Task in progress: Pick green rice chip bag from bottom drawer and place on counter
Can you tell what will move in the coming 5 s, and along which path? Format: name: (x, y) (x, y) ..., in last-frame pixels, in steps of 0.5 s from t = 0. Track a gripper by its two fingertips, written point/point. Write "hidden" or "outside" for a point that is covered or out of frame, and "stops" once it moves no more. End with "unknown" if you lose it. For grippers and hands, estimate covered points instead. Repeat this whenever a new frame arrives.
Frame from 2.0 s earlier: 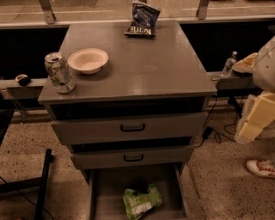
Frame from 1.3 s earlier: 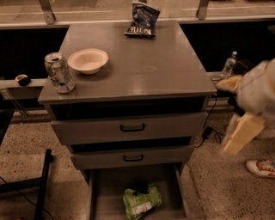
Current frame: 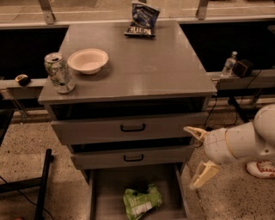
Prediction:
white gripper with yellow fingers: (184, 128)/(191, 188) (181, 139)/(187, 194) (179, 139)/(186, 192) (178, 150)/(185, 199) (178, 157)/(186, 203) (176, 160)/(184, 205) (163, 164)/(170, 207) (159, 167)/(167, 209) (151, 176)/(161, 215) (145, 180)/(157, 218) (143, 180)/(155, 218)

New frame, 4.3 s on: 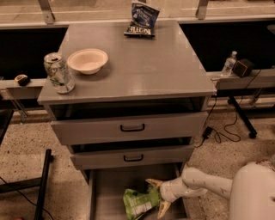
green rice chip bag: (142, 202) (142, 202) (142, 202) (142, 202) (142, 202) (140, 203) (139, 203) (139, 204) (140, 203) (151, 201) (158, 198)
white gripper with yellow fingers: (146, 180)/(158, 218) (144, 180)/(156, 218) (142, 182)/(151, 217) (141, 184)/(148, 217) (140, 185)/(148, 218) (138, 190)/(143, 214) (138, 193)/(141, 212) (138, 195)/(141, 212) (140, 195)/(142, 211) (151, 193)/(153, 209) (158, 190)/(160, 206)

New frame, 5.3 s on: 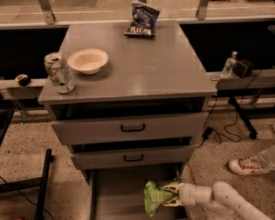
green rice chip bag: (161, 196) (170, 192) (173, 187) (173, 177) (176, 160) (180, 154) (180, 153) (183, 141) (186, 131) (185, 118) (176, 101)
white gripper with yellow fingers: (161, 188)/(163, 205) (171, 184)/(172, 201) (174, 179)/(174, 196) (175, 170)/(174, 187) (177, 154)/(177, 172) (181, 147)/(182, 166) (181, 146)/(182, 165) (184, 135)/(186, 155) (184, 126)/(188, 146) (182, 114)/(187, 133) (175, 95)/(180, 115)

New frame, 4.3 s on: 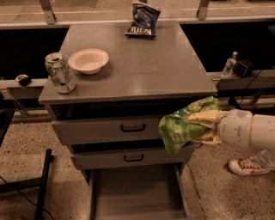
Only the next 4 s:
green rice chip bag: (187, 124) (179, 107) (171, 89) (163, 75) (155, 68) (152, 65) (150, 64) (148, 66) (147, 66)
white gripper with yellow fingers: (185, 120)/(190, 139) (177, 101)/(182, 121) (170, 83)/(175, 102) (163, 67)/(167, 87) (156, 58)/(159, 78) (153, 55)/(155, 75) (152, 54)/(154, 73) (157, 33)/(162, 77) (168, 16)/(175, 81)

